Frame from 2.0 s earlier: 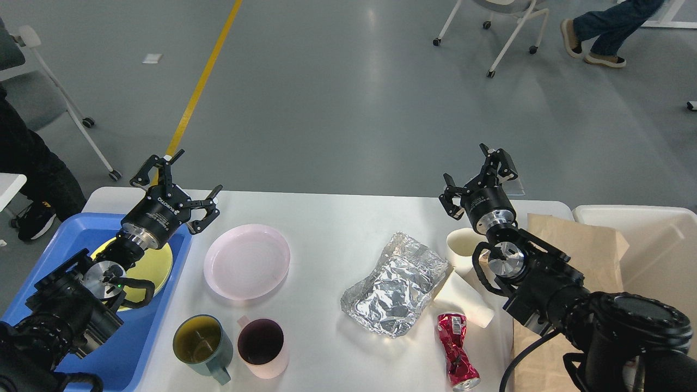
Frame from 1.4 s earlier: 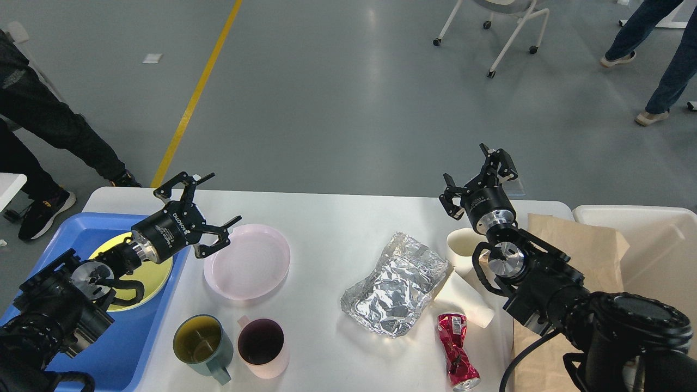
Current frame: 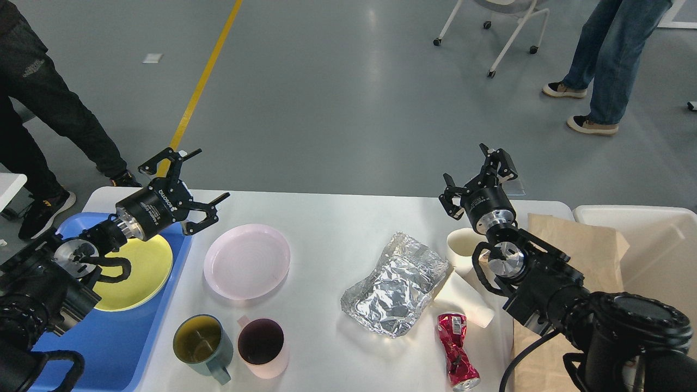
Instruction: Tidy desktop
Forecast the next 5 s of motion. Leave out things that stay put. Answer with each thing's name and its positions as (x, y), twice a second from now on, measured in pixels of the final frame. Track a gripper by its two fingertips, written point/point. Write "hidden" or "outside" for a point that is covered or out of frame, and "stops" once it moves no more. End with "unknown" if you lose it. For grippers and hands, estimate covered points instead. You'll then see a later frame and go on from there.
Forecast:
robot's left gripper: (208, 158)/(231, 198) (148, 103)/(179, 145) (126, 98)/(160, 141) (104, 89)/(139, 134) (78, 67)/(117, 113) (30, 18)/(74, 73) (86, 39)/(99, 95) (121, 66)/(101, 109) (153, 62)/(129, 101) (194, 85)/(168, 121) (165, 77)/(138, 114)

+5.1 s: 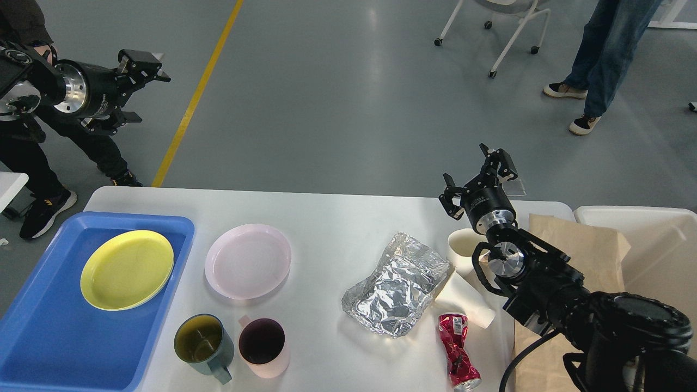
robot's left gripper: (164, 78)/(136, 115) (161, 84)/(133, 120) (171, 93)/(142, 128) (152, 101)/(119, 134) (195, 146)/(159, 175) (215, 189)/(168, 199) (239, 231)/(192, 226) (230, 269)/(190, 267) (195, 265)/(147, 267) (172, 263)/(122, 267) (163, 295)/(111, 293)

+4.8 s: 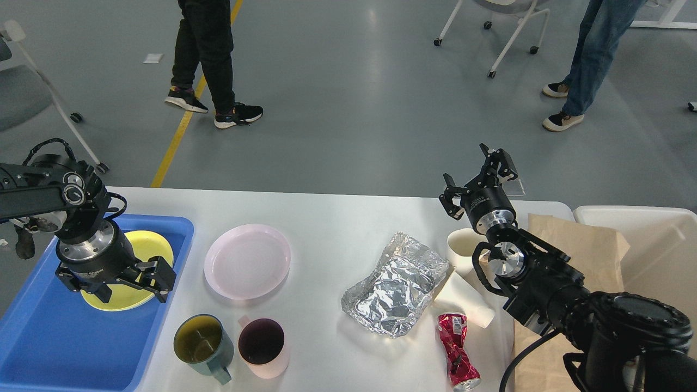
teal mug: (204, 347) (204, 347) (204, 347) (204, 347) (204, 347) (204, 347) (204, 347) (204, 347) (203, 348) (194, 359) (190, 363)
robot's left gripper: (161, 292)/(108, 292) (166, 305)/(113, 301) (173, 335)/(121, 329) (168, 328)/(116, 323) (180, 328)/(128, 325) (196, 341)/(146, 337) (194, 341)/(148, 337) (188, 341)/(154, 339) (177, 345)/(158, 344) (164, 351)/(164, 351) (164, 360)/(164, 360)

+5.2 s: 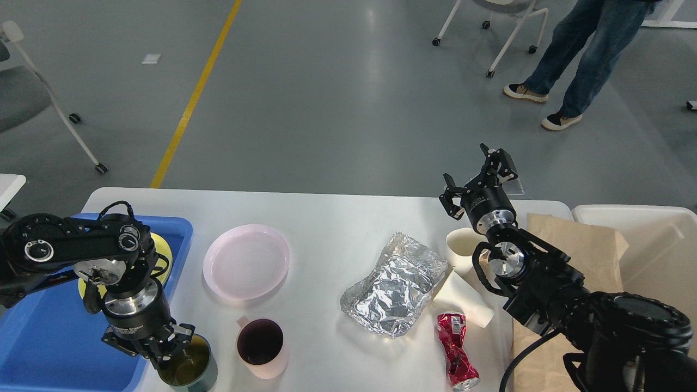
teal mug: (187, 365) (163, 340) (121, 336) (88, 339) (36, 339) (17, 337) (15, 338) (20, 342) (27, 348) (26, 354) (22, 355)
robot's left gripper: (161, 363)/(161, 363) (134, 333)/(134, 333) (91, 337)/(91, 337) (57, 346)/(57, 346) outside outside outside outside outside outside outside

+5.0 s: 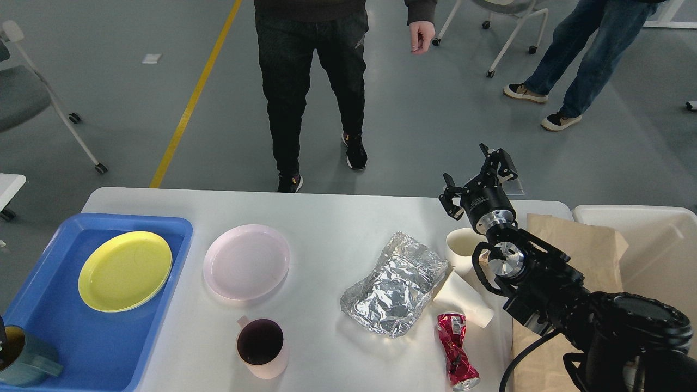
pink mug: (262, 347) (262, 347) (262, 347) (262, 347) (262, 347) (262, 347) (262, 347) (262, 347) (260, 350) (248, 353) (196, 327)
robot's left gripper: (0, 357)/outside outside (25, 241)/outside (153, 255)/(116, 264) (220, 303)/(183, 308) (239, 330)/(202, 328) (248, 331)/(213, 327) (259, 349)/(228, 346) (237, 347)/(234, 347) (225, 347)/(225, 347) (179, 322)/(179, 322)

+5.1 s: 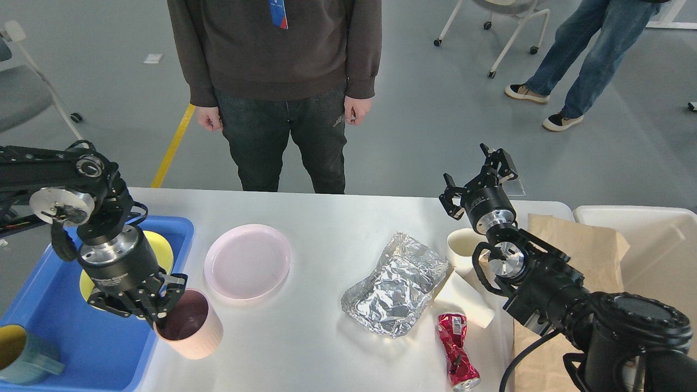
pink mug: (188, 323) (121, 334) (82, 345) (80, 339) (82, 342) (85, 344) stops
robot's left gripper: (162, 322)/(162, 322) (89, 342)/(89, 342) (36, 354)/(36, 354) (47, 356)/(47, 356) (48, 354)/(48, 354) (59, 356)/(48, 363) (66, 348)/(38, 364) (56, 345)/(16, 366) (93, 261)/(59, 277) (164, 265)/(136, 278) (197, 249)/(173, 264)

